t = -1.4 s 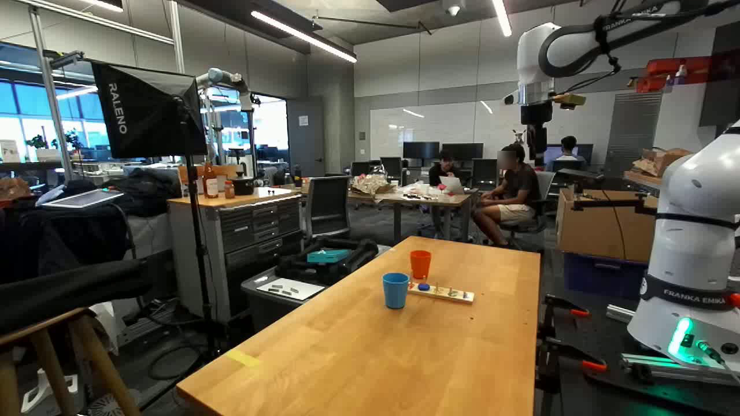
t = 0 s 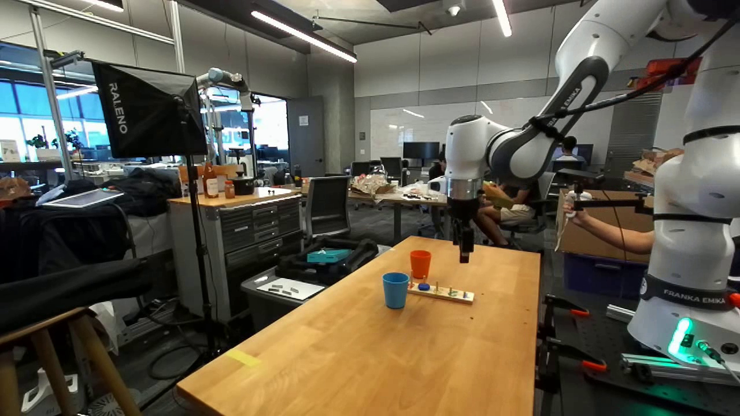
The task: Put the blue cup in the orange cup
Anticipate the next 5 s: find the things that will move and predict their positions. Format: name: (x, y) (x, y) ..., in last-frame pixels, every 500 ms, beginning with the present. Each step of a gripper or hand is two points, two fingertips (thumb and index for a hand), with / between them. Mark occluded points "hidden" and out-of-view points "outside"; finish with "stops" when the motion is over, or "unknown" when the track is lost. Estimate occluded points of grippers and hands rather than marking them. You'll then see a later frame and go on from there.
blue cup: (395, 290) (395, 290) (395, 290) (399, 291) (402, 291) (400, 271) (409, 237) (417, 237) (425, 243) (424, 250) (422, 257)
human hand: (571, 205)/(567, 214) (557, 199)/(550, 208) (558, 203)/(552, 213) (561, 202)/(554, 211) (564, 201)/(557, 210) (586, 193)/(577, 200) (590, 203)/(584, 213) (586, 208)/(580, 218) (580, 213)/(573, 222) (596, 199)/(588, 207) (611, 186)/(603, 192)
gripper: (457, 244)/(464, 261) (417, 266)/(420, 284) (396, 275)/(397, 293) (402, 292)/(403, 301) (404, 295)/(404, 296) (402, 277)/(401, 278) (408, 239)/(408, 240) (422, 235)/(422, 236) (425, 247)/(425, 248) (424, 246)/(422, 251) (420, 234)/(417, 243)

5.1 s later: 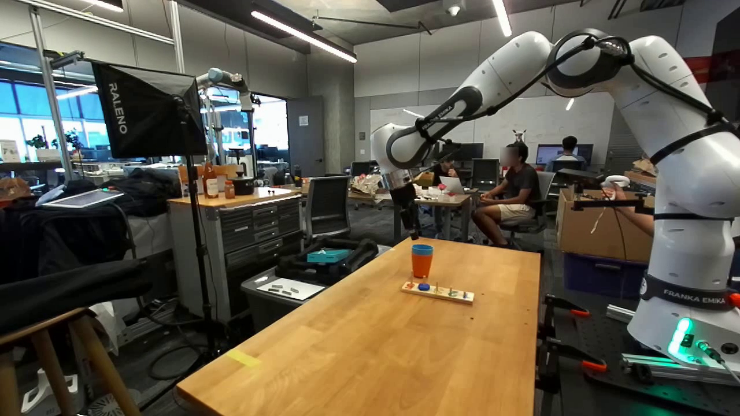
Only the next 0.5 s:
human hand: (613, 184)/(605, 190) (628, 193)/(621, 204)
gripper: (419, 229)/(417, 239) (416, 199)/(415, 207)

